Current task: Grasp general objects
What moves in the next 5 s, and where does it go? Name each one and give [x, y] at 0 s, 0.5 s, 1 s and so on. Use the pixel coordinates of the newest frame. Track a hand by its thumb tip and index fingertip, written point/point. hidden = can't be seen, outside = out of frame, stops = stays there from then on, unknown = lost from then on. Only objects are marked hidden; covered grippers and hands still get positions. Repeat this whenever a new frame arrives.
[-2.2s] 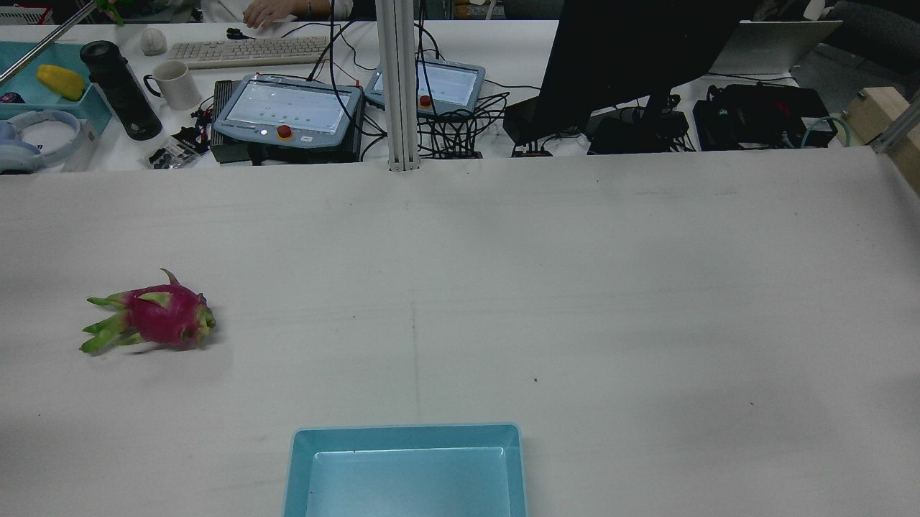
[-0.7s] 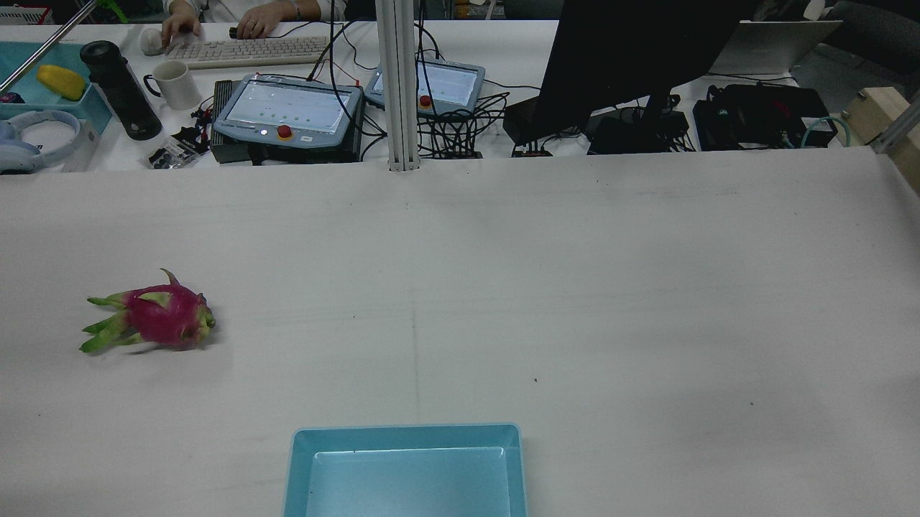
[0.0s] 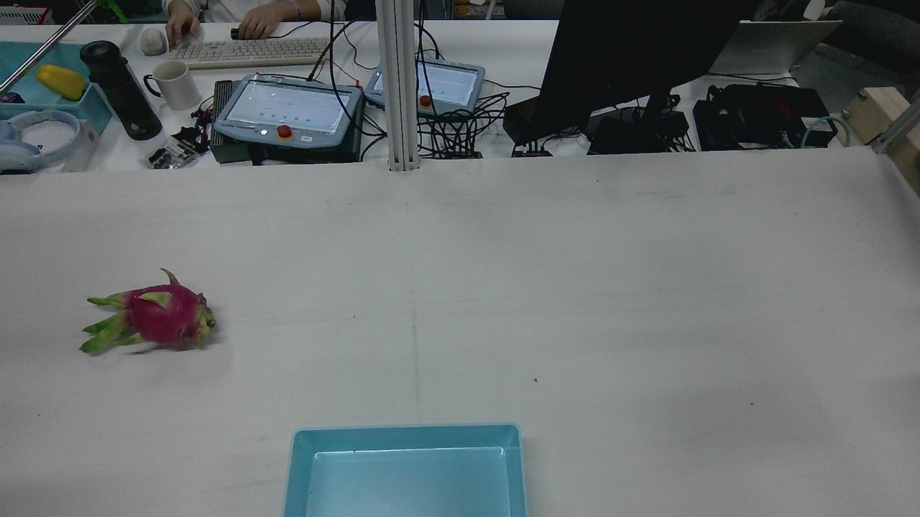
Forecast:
white five-fingered robot hand: outside outside outside outside outside [132, 269]/[178, 124] [156, 291]/[200, 161] [174, 309]/[215, 183] [197, 331]/[235, 212] [185, 348]/[216, 237] [182, 351]/[210, 242]
human hand on the left: [194, 34]/[178, 43] [203, 18]/[193, 29] [207, 13]/[200, 26] stops

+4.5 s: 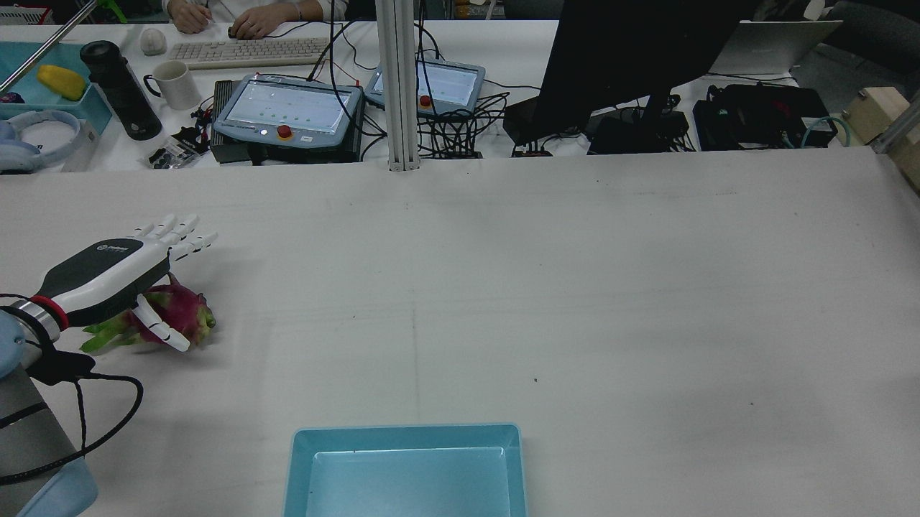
pink dragon fruit: [158, 316] [158, 316] [158, 316] [158, 316] [158, 316] [158, 318] [157, 316] [165, 274] [184, 193] [378, 264] [440, 355]
white five-fingered robot hand: [185, 348]/[216, 237] [182, 351]/[210, 242] [179, 354]/[204, 248] [176, 358]/[199, 254] [177, 360]/[201, 267] [176, 352]/[188, 280] [178, 339]/[175, 282] [191, 296]/[183, 235] [212, 217]/[202, 141] [394, 306]/[410, 218] [451, 402]/[472, 306]

